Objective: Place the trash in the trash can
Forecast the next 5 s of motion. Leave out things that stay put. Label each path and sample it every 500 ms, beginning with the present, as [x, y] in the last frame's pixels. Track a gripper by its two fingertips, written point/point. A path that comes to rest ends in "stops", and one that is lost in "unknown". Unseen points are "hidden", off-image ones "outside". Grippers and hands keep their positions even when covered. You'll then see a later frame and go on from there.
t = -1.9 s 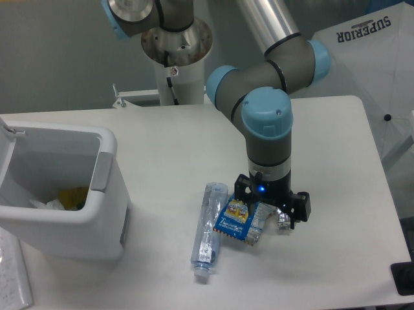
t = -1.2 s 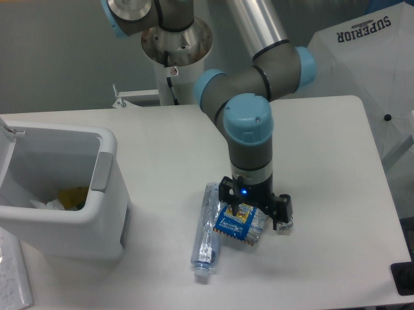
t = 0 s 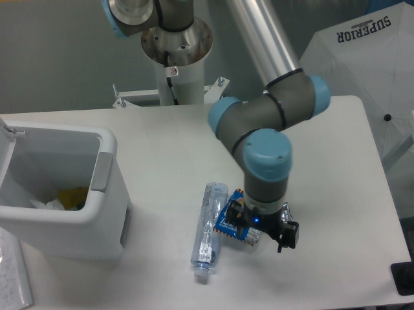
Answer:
blue snack wrapper: [250, 218] [250, 218] [250, 218] [250, 218] [250, 218] [249, 218] [239, 209] [243, 212] [231, 216] [178, 197] [96, 173]
gripper: [282, 248]/[245, 234] [280, 242]/[244, 225] [282, 241]/[247, 224] [277, 238]/[244, 221] [274, 227]/[243, 211] [262, 213]/[245, 204] [250, 204]/[250, 204] [257, 201]/[257, 201] [246, 207]/[246, 207] [199, 191]/[199, 191] [91, 149]/[91, 149]

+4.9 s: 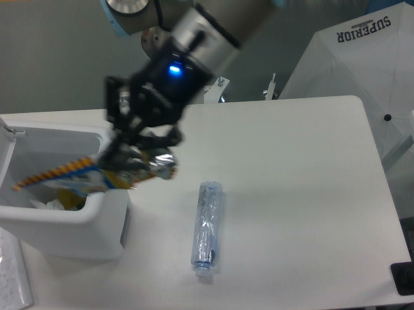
blue snack wrapper: [102, 173] [49, 168] [49, 186] [61, 195] [67, 200] stops
gripper: [104, 154]/[104, 154] [38, 149]/[38, 149] [69, 178]/[32, 138] [135, 211]/[93, 174] [203, 256]/[164, 231] [228, 273]/[190, 261] [232, 281]/[195, 272] [223, 281]/[187, 272] [208, 273]/[185, 267] [196, 266]/[196, 266] [196, 267]/[196, 267]

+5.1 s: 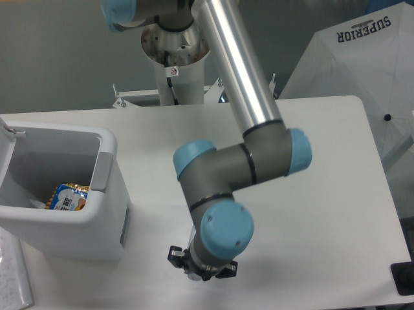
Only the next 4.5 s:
clear plastic bottle: [201, 234] [190, 244] [149, 227] [82, 185] [36, 159] [30, 165] [62, 197] [74, 204] stops
gripper: [196, 270]/[196, 270] [188, 281]/[188, 281] [137, 243]/[137, 243] [57, 170]/[57, 170] [5, 137]/[5, 136] outside [35, 181]/[17, 133] [96, 190]/[68, 143] [212, 231]/[170, 197] [275, 243]/[234, 222]

